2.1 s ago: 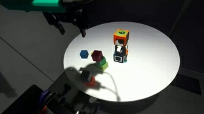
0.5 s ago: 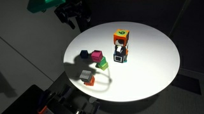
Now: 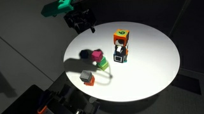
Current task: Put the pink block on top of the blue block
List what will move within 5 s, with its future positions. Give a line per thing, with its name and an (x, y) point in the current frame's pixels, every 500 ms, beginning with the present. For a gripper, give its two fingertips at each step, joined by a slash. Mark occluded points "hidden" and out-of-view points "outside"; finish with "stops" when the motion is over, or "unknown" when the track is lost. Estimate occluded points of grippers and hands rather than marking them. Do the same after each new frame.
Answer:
pink block: (97, 56) (97, 56) (97, 56) (97, 56) (97, 56) (97, 56) (97, 56) (97, 56) (95, 55) (93, 55) (91, 54)
gripper: (94, 33)/(80, 34) (96, 40)/(84, 40) (97, 46)/(85, 45) (100, 48)/(88, 47) (100, 50)/(88, 47) (102, 49)/(89, 47) (102, 50)/(89, 48) (102, 53)/(90, 51) (103, 56)/(92, 54) (100, 57)/(93, 56) (94, 54)/(88, 54)

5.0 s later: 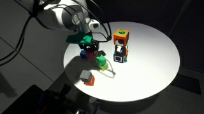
pink block: (91, 54) (87, 51) (84, 50) (84, 51) (83, 51) stops
gripper: (94, 54)/(88, 54) (90, 52)/(84, 51) (89, 50)/(83, 50) (88, 51)/(82, 51) (86, 52)/(81, 52) (85, 51)/(80, 51) (85, 51)/(79, 51) (85, 51)/(80, 51) (87, 49)/(77, 50) (87, 46)/(78, 47) (86, 43)/(76, 43)

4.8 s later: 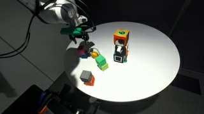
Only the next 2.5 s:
gripper: (86, 44)/(77, 44) (86, 43)/(76, 42) (87, 43)/(76, 42) (89, 41)/(78, 41) (88, 40)/(76, 39) (85, 39)/(74, 38)

